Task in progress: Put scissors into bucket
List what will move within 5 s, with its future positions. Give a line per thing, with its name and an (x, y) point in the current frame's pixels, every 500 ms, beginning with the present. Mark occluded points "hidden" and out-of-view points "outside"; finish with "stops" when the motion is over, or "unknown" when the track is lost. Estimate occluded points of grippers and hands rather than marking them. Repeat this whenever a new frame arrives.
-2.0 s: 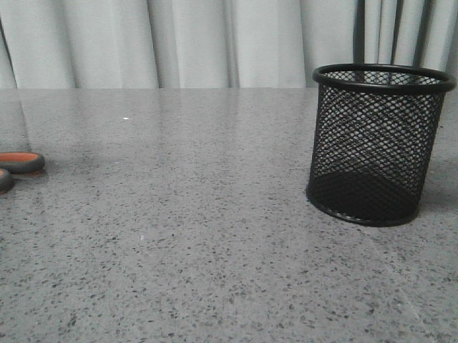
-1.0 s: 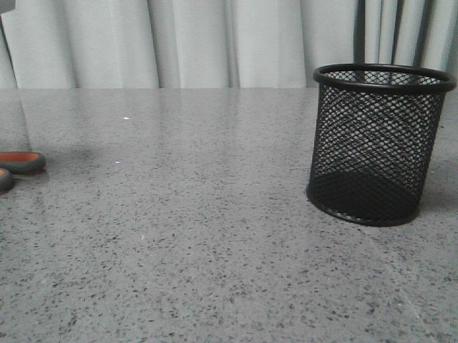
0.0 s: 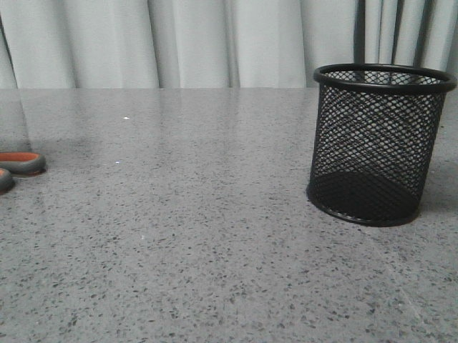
gray and orange scissors: (16, 169) (16, 169) (17, 168) (19, 152) (21, 131) hidden hidden hidden hidden hidden hidden

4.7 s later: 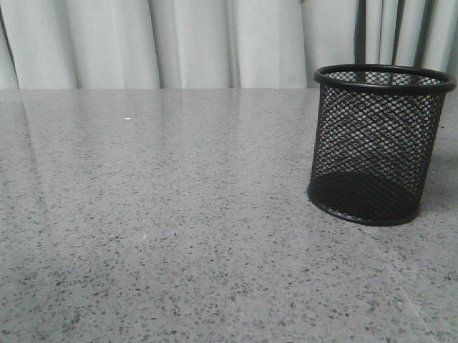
gray and orange scissors: hidden (379, 24) (396, 40) (411, 71) (412, 94) (410, 99) stops

